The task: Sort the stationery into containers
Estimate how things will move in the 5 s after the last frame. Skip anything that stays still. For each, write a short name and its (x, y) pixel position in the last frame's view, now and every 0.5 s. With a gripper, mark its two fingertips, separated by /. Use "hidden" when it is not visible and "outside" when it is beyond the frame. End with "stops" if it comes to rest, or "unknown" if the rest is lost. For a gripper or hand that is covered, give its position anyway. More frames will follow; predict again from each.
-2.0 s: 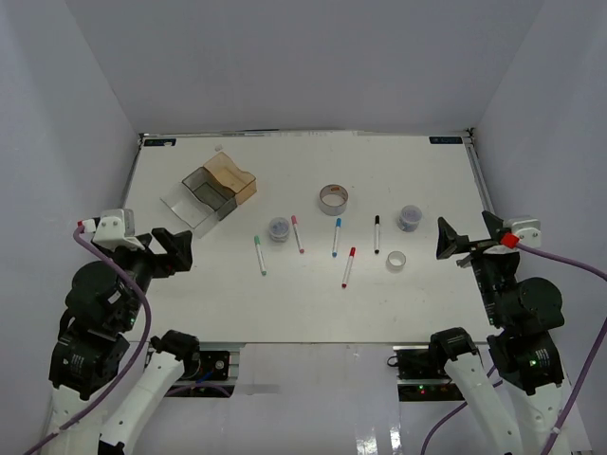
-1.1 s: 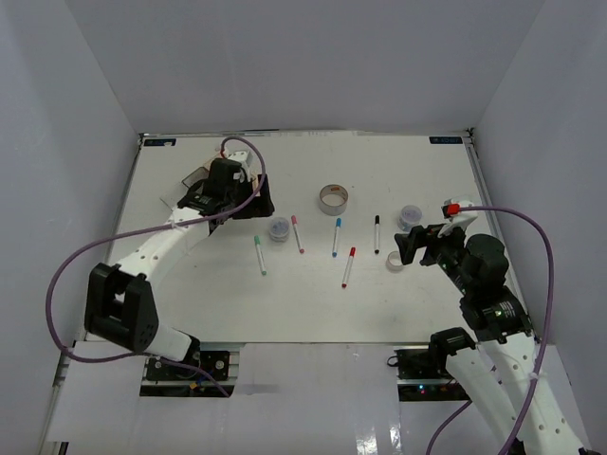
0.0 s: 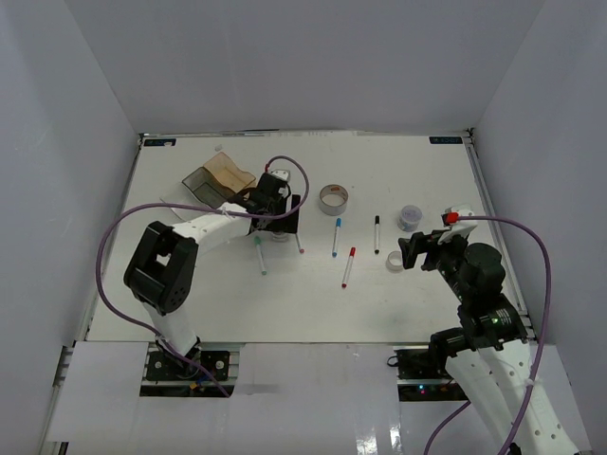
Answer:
small clear jar of paper clips: (279, 229) hidden hidden hidden (221, 161) (221, 163) (224, 170) (226, 175) stops
robot's left gripper: (266, 223)/(294, 227) (272, 228)/(292, 231) (263, 183)/(284, 185) (214, 153)/(233, 149) (210, 163)/(229, 158) (211, 163)/(230, 159) (212, 171)/(233, 166) (209, 165)/(234, 158) (205, 182)/(234, 177) (212, 232)/(240, 231) (214, 242)/(241, 240)
robot's right gripper: (400, 238)/(431, 230) (400, 238)/(432, 231) (400, 238)/(432, 230) (399, 239)/(431, 231) (397, 241)/(428, 233) (397, 242)/(428, 233) (395, 243)/(426, 234) (400, 239)/(431, 235) (399, 223)/(430, 227) (396, 216)/(426, 220) (399, 214)/(419, 215)

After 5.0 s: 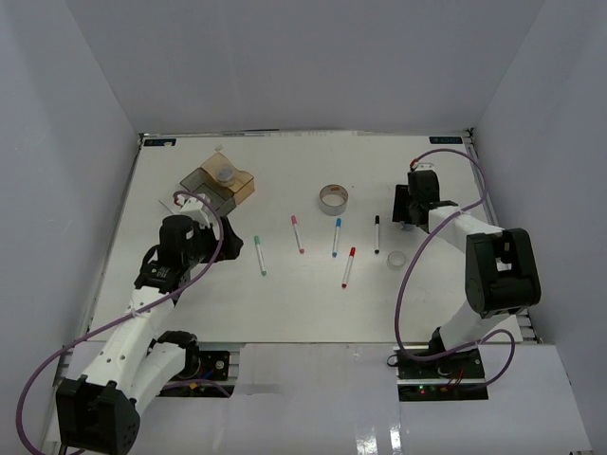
small clear jar of paper clips: (409, 218) hidden hidden hidden (281, 247) (281, 247) (281, 247) (281, 247) hidden hidden (240, 174)
robot's left gripper: (214, 243)/(241, 241) (214, 241)/(242, 240) (213, 241)/(241, 239) (213, 242)/(241, 240) (215, 241)/(242, 238) (254, 229)/(282, 231) (267, 240)/(295, 245) (271, 243)/(291, 247) (271, 234)/(291, 238) (233, 163)/(254, 162) (225, 175)/(244, 174)
robot's right gripper: (399, 214)/(419, 215) (353, 208)/(373, 200) (284, 236)/(299, 222) (273, 250)/(287, 234) (278, 246)/(299, 225) (348, 242)/(378, 227) (373, 256)/(405, 246) stops

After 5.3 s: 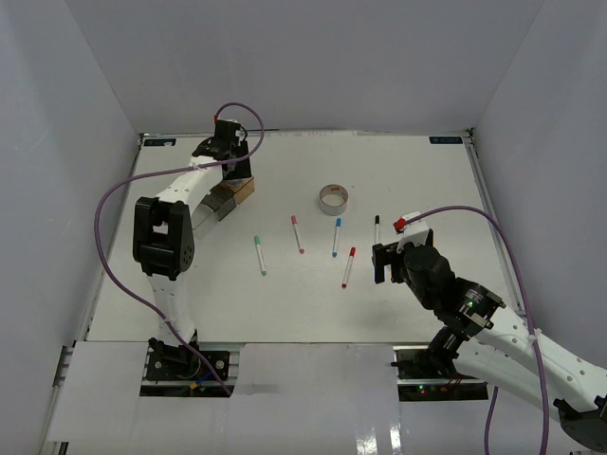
large tape roll: (333, 199) (333, 199) (333, 199) (333, 199) (333, 199) (333, 199) (333, 199) (333, 199) (327, 203) (320, 212) (317, 220)
robot's left gripper: (224, 176)/(244, 174) (226, 176)/(245, 174) (227, 176)/(247, 174) (224, 177)/(248, 175) (223, 174)/(251, 172) (211, 211)/(240, 208) (213, 237)/(242, 233) (217, 240)/(245, 236) (227, 241)/(253, 234) (270, 229)/(293, 220) (297, 228)/(320, 220)
robot's right gripper: (373, 257)/(405, 247) (372, 259)/(404, 249) (371, 259)/(402, 250) (370, 261)/(401, 252) (366, 259)/(398, 250) (352, 206)/(383, 203) (339, 192)/(361, 190) (340, 195)/(352, 194) (345, 198)/(346, 198) (331, 212)/(332, 211) (328, 213)/(329, 212)

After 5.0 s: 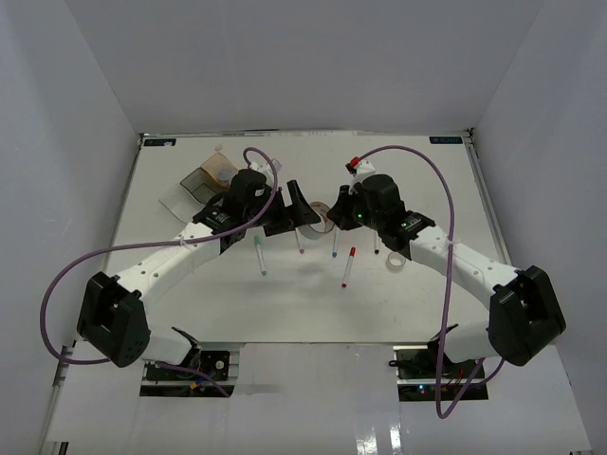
large tape roll: (317, 220) (316, 221) (301, 214) (261, 195) (216, 177) (208, 186) (202, 189) stops
robot's left gripper: (296, 226)/(319, 218) (302, 224)/(317, 219) (300, 222)/(313, 218) (241, 196)/(255, 190) (202, 174)/(216, 166) (195, 188)/(208, 180) (189, 187)/(201, 179) (187, 191)/(204, 180) (180, 179)/(204, 164) (185, 199)/(214, 188) (207, 219)/(234, 213)
robot's right gripper: (329, 213)/(330, 212) (327, 215)/(328, 215) (322, 219)/(342, 214) (352, 223)/(381, 216) (367, 246)/(396, 239) (373, 249)/(403, 242) (374, 251)/(404, 244) (374, 251)/(404, 244) (379, 254)/(410, 251) (391, 254)/(422, 258) (398, 254)/(416, 258)

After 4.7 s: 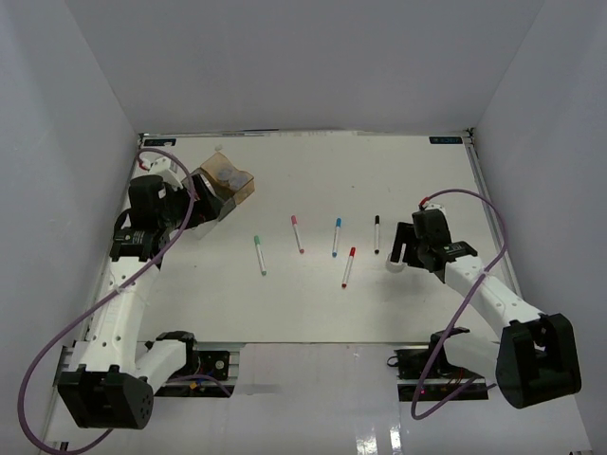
small clear tape roll: (396, 262) (396, 262) (396, 259) (369, 253) (351, 250) (351, 250) (350, 248) (331, 241) (256, 201) (223, 189) (217, 193)
robot's left gripper: (194, 210)/(222, 202) (209, 219)/(235, 214) (219, 226)/(243, 219) (280, 243)/(303, 240) (328, 247)/(354, 246) (337, 251)/(357, 250) (349, 247)/(354, 246) (328, 238)/(333, 238) (242, 195)/(247, 193) (217, 186)/(223, 185) (213, 185)/(219, 186)
robot's right gripper: (395, 254)/(422, 259) (398, 255)/(413, 259) (404, 258)/(406, 258) (377, 248)/(378, 248) (357, 245)/(359, 245) (356, 242)/(358, 242) (355, 245)/(359, 244) (356, 245)/(384, 241) (376, 242)/(407, 237) (380, 243)/(411, 239) (380, 244)/(412, 238)

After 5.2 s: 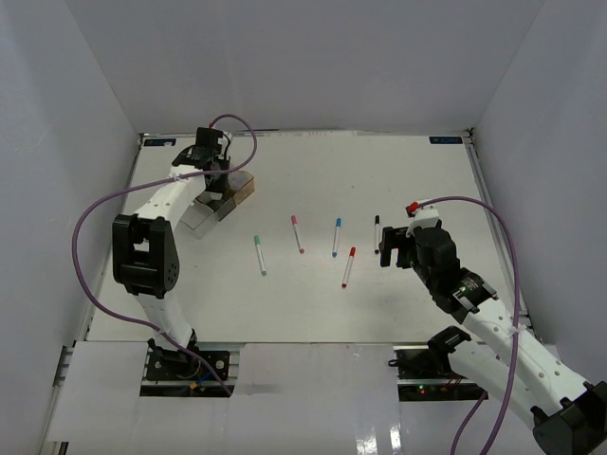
green-capped marker: (260, 255) (260, 255) (260, 255) (260, 255) (259, 255) (226, 227) (191, 209) (184, 216) stops
robot's left gripper: (211, 188)/(220, 189) (205, 191)/(229, 193) (234, 218)/(261, 211) (250, 258)/(266, 251) (259, 258)/(260, 257) (236, 225)/(238, 224) (189, 207)/(191, 205) (184, 209)/(189, 204) (188, 208)/(205, 191) (271, 224)/(292, 216) (291, 234)/(308, 229)

